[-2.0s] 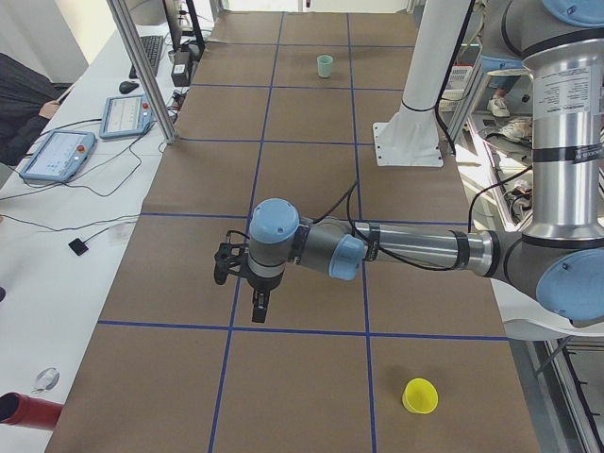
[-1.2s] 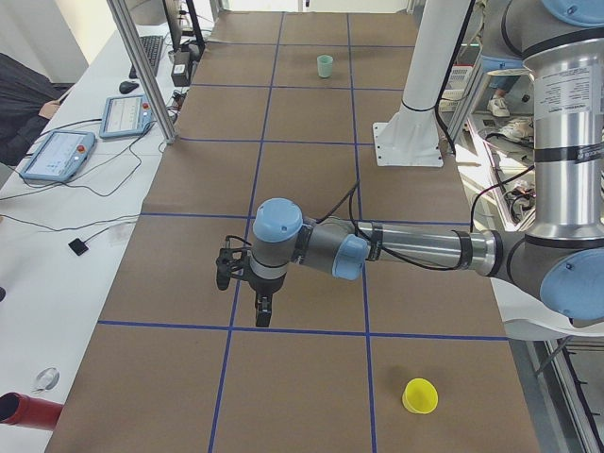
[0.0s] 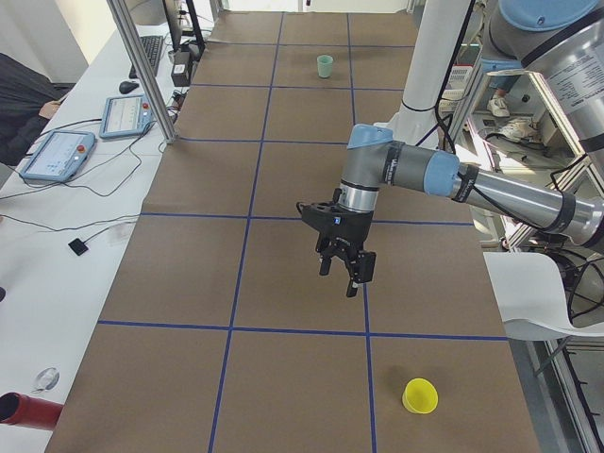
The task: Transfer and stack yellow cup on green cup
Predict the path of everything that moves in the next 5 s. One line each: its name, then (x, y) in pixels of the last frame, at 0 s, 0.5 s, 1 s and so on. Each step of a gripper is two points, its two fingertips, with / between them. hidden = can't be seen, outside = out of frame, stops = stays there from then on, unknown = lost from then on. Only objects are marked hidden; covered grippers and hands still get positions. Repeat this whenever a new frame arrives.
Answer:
yellow cup: (420, 396) (420, 396) (420, 396) (420, 396) (420, 396) (420, 396) (420, 396) (420, 397) (421, 398) (420, 402) (417, 414)
robot's left gripper: (346, 299)/(323, 278) (363, 290)/(332, 277) (391, 299)/(357, 296) (407, 329)/(373, 331) (419, 350)/(386, 354) (434, 363)/(401, 369) (439, 374)/(406, 381) (440, 385)/(406, 391) (439, 394)/(404, 400) (440, 410)/(405, 415) (436, 431)/(408, 433)

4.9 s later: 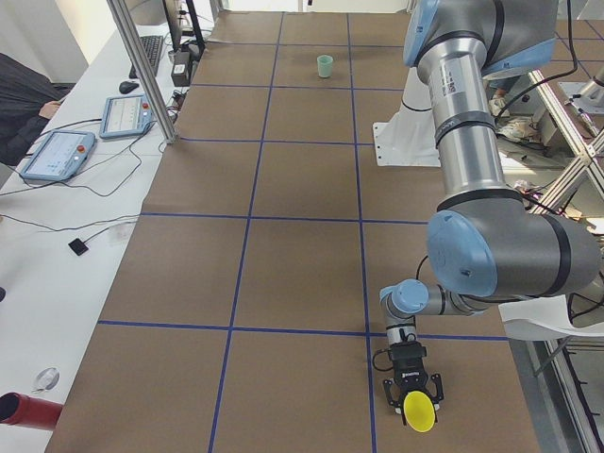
yellow cup: (418, 411) (412, 428) (378, 420) (296, 370) (213, 319) (191, 260) (202, 196) (221, 168) hidden hidden hidden
robot's left gripper: (435, 425)/(407, 428) outside (385, 444)/(358, 441) (286, 417)/(263, 410) (209, 352)/(195, 341) (170, 279)/(167, 263) (181, 208)/(189, 191) (222, 166)/(234, 152) (244, 136)/(259, 125) (262, 120)/(278, 110) (282, 114)/(298, 105)
robot's right gripper: (311, 11)/(311, 4) (311, 10)/(311, 4) (310, 10)/(311, 3) (308, 10)/(308, 3) (304, 9)/(305, 2) (299, 9)/(299, 2) (298, 11)/(297, 5) (292, 16)/(294, 12) (269, 37)/(270, 33) (272, 60)/(271, 58) (291, 87)/(290, 87)

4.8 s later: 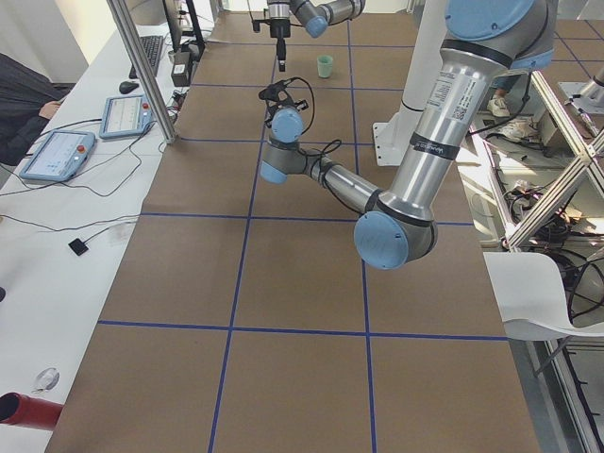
yellow cup: hidden hidden hidden hidden (289, 134) (304, 130) (313, 125) (320, 119) (322, 117) stops
robot's left gripper: (278, 115)/(294, 107) (281, 117)/(298, 109) (275, 136)/(290, 126) (274, 151)/(289, 141) (283, 144)/(296, 134) (297, 138)/(311, 128) (304, 131)/(319, 123) (308, 125)/(324, 118) (312, 124)/(328, 117) stops
robot's right gripper: (281, 72)/(280, 72) (300, 100)/(299, 100) (306, 105)/(305, 105) (306, 105)/(305, 105) (305, 107)/(305, 106) (303, 106)/(303, 106) (304, 109)/(305, 108) (310, 111)/(310, 110) (312, 113)/(312, 112) stops

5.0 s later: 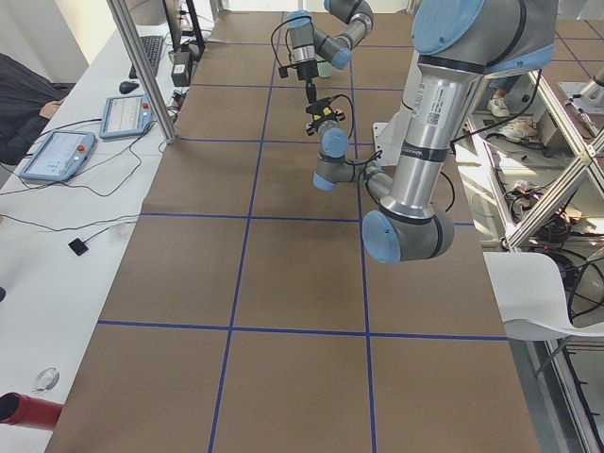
yellow cup: (324, 115) (324, 115) (324, 115) (324, 115) (324, 115) (324, 115) (324, 115) (315, 110) (307, 105) (293, 86) (278, 64)
robot's left gripper: (315, 121)/(330, 114) (315, 121)/(330, 114) (315, 121)/(330, 114) (315, 121)/(330, 114) (315, 120)/(330, 113) (315, 119)/(331, 112) (315, 120)/(331, 113) (312, 123)/(333, 113) (312, 123)/(333, 113) (302, 125)/(322, 114) (266, 139)/(285, 127)
robot's right gripper: (314, 116)/(314, 115) (314, 113)/(314, 112) (315, 114)/(315, 113) (319, 116)/(319, 115) (321, 118)/(321, 117) (323, 117)/(323, 117) (323, 117)/(323, 117) (323, 116)/(323, 116) (309, 105)/(309, 105) (282, 84)/(282, 84) (262, 60)/(262, 59)

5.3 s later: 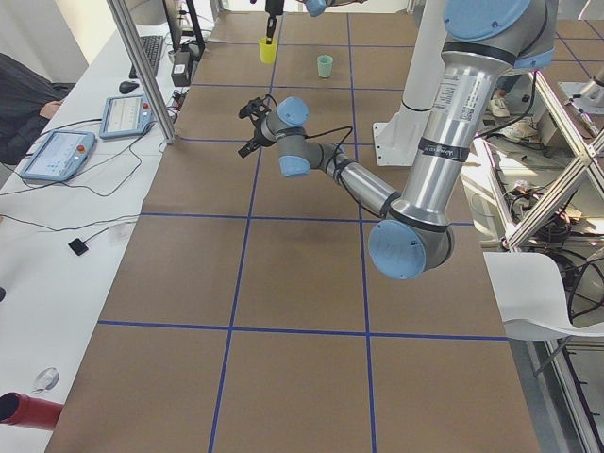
yellow cup: (268, 50) (282, 47) (296, 43) (308, 42) (313, 45) (318, 48) (321, 52) (322, 56) (325, 62) stops
robot's left gripper: (244, 153)/(262, 140) (198, 199)/(220, 188) (190, 253)/(213, 234) (184, 295)/(209, 271) (185, 301)/(210, 277) (185, 301)/(210, 277) (185, 300)/(210, 276) (185, 300)/(209, 276) (186, 304)/(211, 280) (192, 330)/(218, 301) (226, 339)/(243, 305)
robot's right gripper: (268, 50)/(268, 50) (284, 40)/(284, 40) (297, 38)/(297, 38) (309, 43)/(308, 42) (315, 49)/(315, 49) (318, 49)/(318, 49) (320, 50)/(320, 50) (320, 54)/(320, 54) (320, 57)/(317, 51) (310, 45)/(307, 37) (300, 24)/(298, 15)

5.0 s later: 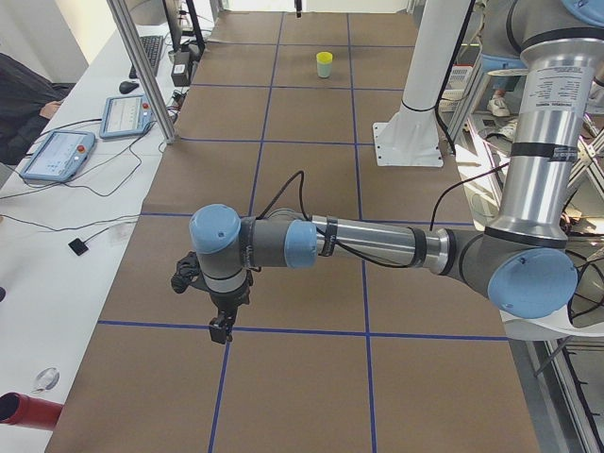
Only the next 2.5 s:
robot's left gripper: (228, 338)/(245, 305) (257, 339)/(268, 304) (274, 346)/(282, 310) stops

